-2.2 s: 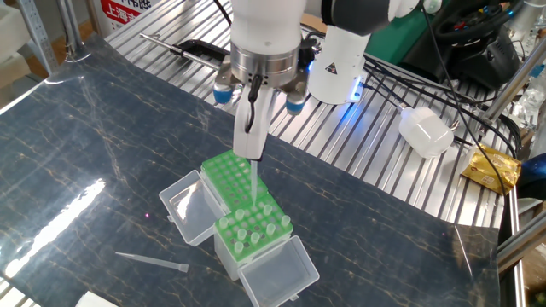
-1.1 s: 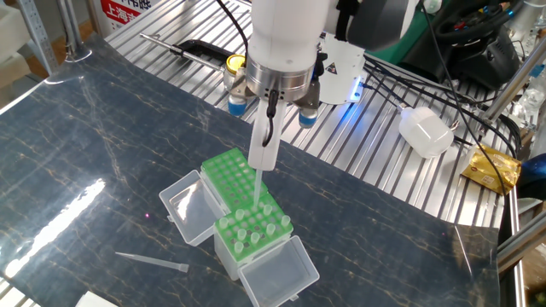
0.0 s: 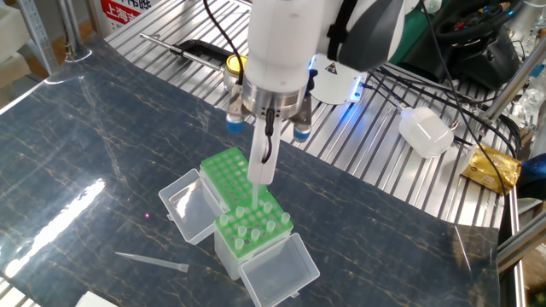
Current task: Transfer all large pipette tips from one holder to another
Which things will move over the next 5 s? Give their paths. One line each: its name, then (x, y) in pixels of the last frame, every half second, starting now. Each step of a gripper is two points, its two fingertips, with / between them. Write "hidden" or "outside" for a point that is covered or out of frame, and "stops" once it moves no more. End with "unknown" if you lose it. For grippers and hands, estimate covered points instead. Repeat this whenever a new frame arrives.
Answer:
large clear pipette tip: (255, 200) (254, 205) (254, 213) (253, 221) stops
gripper: (260, 173)/(260, 175) (260, 174)/(259, 177) (260, 174)/(259, 177) (260, 174)/(259, 177) (258, 162)/(253, 198) (247, 165)/(247, 202) (229, 167)/(234, 205) (208, 169)/(217, 207) stops

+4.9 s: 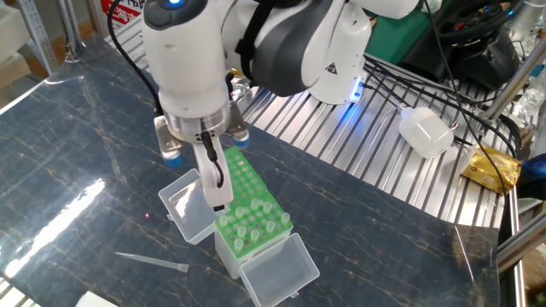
gripper: (209, 170)/(220, 207) (196, 181)/(206, 220) (190, 191)/(198, 231) (179, 209)/(187, 250) (167, 233)/(172, 275) (167, 241)/(170, 284) (168, 246)/(173, 287) (166, 248)/(178, 287) (170, 247)/(182, 285) (174, 250)/(186, 287) (176, 250)/(189, 287)

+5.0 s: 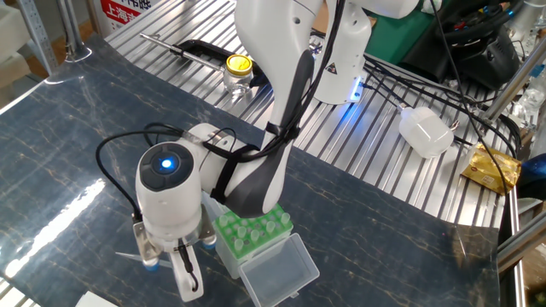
large clear pipette tip: (154, 261) (154, 261) (154, 261) (154, 261) (154, 261) (154, 261) (154, 261) (154, 261) (154, 261) (149, 270) (146, 276)
short green tip holder with clear lid: (216, 191) (218, 190) (222, 186) (226, 183) stops
gripper: (176, 250)/(188, 287) (179, 248)/(191, 284) (185, 241)/(196, 277) (185, 241)/(196, 278) (181, 245)/(193, 282) (181, 248)/(193, 285) stops

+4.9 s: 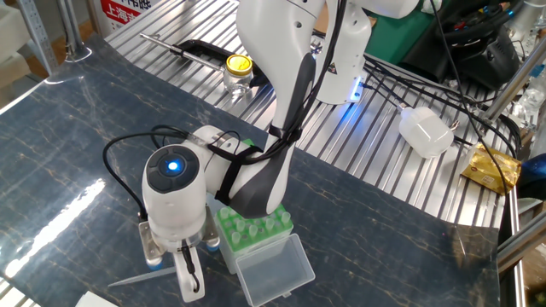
large clear pipette tip: (146, 276) (145, 274) (138, 260) (132, 246) (137, 233) (142, 227) (159, 214) (175, 207) (194, 199) (206, 194) (210, 194)
gripper: (180, 250)/(191, 287) (184, 263)/(187, 273) (184, 260)/(185, 262) (178, 243)/(178, 245) (176, 228)/(177, 230) (183, 220)/(184, 222) (201, 203)/(202, 206) (214, 196)/(215, 198) (226, 188)/(227, 191) (241, 177)/(242, 180) (247, 173)/(248, 175)

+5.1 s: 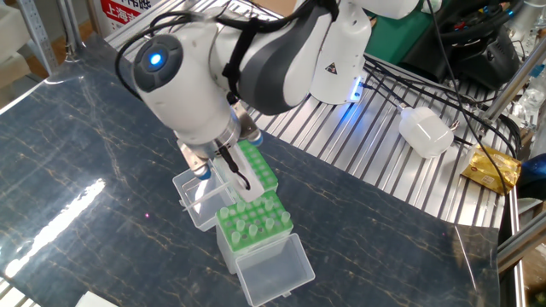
large clear pipette tip: (211, 194) (212, 194) (213, 194) (215, 194) (222, 192) (222, 194) (219, 199) stops

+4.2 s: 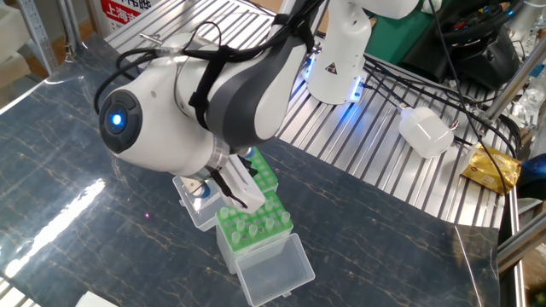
gripper: (252, 170)/(254, 172) (251, 169)/(253, 172) (251, 169)/(253, 172) (251, 169)/(253, 172) (239, 155)/(261, 187) (223, 153)/(246, 187) (219, 154)/(242, 189) (192, 160)/(217, 194) (192, 166)/(216, 199) (194, 172)/(218, 204) (200, 178)/(223, 210)

